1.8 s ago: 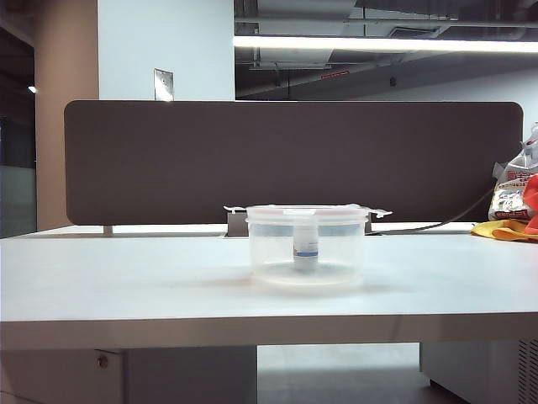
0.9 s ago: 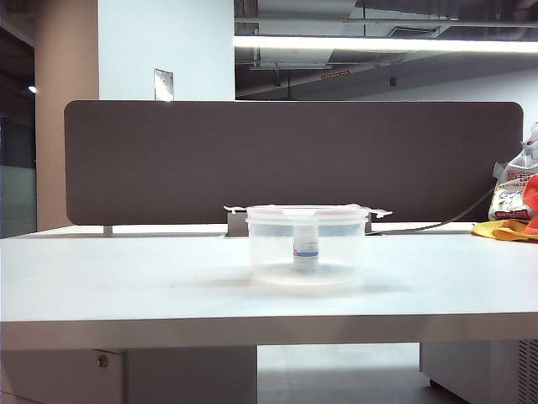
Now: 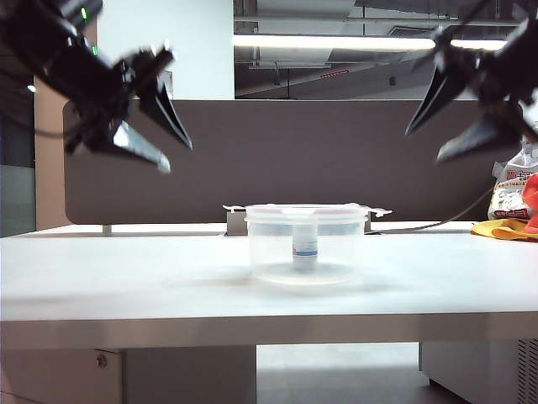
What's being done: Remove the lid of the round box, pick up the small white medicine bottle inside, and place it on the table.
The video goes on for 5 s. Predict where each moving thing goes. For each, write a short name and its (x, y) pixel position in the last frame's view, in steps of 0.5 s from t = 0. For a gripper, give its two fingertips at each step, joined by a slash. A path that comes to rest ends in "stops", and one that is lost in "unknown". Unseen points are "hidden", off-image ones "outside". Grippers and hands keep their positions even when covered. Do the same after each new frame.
translucent round lid: (307, 210) (307, 210) (307, 210) (310, 209) (319, 199) (326, 173) (290, 149) (251, 125) (172, 184) (157, 259) (156, 266)
clear round plastic box: (307, 247) (307, 247) (307, 247) (310, 247) (317, 248) (313, 248) (301, 247) (290, 247) (290, 247) (298, 247) (298, 247)
small white medicine bottle: (305, 246) (305, 246) (305, 246) (310, 246) (318, 246) (314, 247) (303, 246) (292, 245) (292, 245) (297, 246) (298, 246)
robot's left gripper: (167, 162)/(188, 146) (201, 198)/(218, 175) (210, 214)/(226, 192) (231, 207)/(234, 203) (237, 197)/(237, 196) (259, 135)/(259, 134) (297, 40)/(297, 39) (235, 57)/(235, 57) (161, 123)/(162, 122) (123, 188)/(124, 188) (135, 132)/(150, 127)
robot's right gripper: (406, 131)/(434, 158) (377, 171)/(398, 208) (376, 178)/(394, 207) (376, 184)/(394, 212) (377, 183)/(394, 212) (387, 180)/(403, 208) (399, 178)/(416, 205) (394, 164)/(407, 194) (337, 125)/(342, 137) (328, 122)/(332, 132) (299, 49)/(303, 60)

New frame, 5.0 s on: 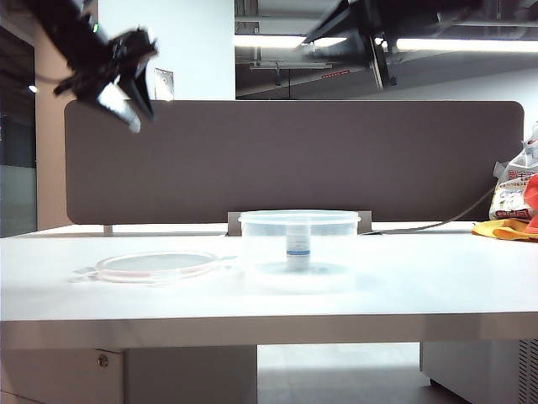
small white medicine bottle: (298, 246) (298, 246) (298, 246) (298, 246) (298, 246) (298, 246) (296, 244) (305, 202) (372, 182) (399, 221) (401, 242)
robot's left gripper: (137, 128)/(152, 123) (162, 94)/(177, 88) (164, 48)/(178, 41) outside outside outside outside outside stops
robot's right gripper: (298, 43)/(301, 53) outside (324, 110)/(332, 110) (295, 172)/(320, 176) (278, 202)/(314, 207) (281, 222)/(309, 225) (285, 227)/(302, 229) (290, 186)/(307, 188) (368, 169)/(385, 169) (392, 202)/(409, 202) (387, 228)/(405, 229)

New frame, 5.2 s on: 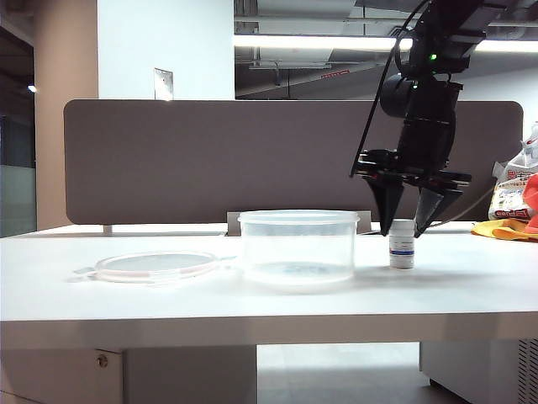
robot's left gripper: outside outside outside outside outside/(20, 112) outside/(3, 138) outside outside stops
robot's right gripper: (382, 233)/(414, 236) (372, 200)/(409, 204) (374, 62)/(384, 66) (418, 3)/(430, 10) outside outside outside outside outside outside outside

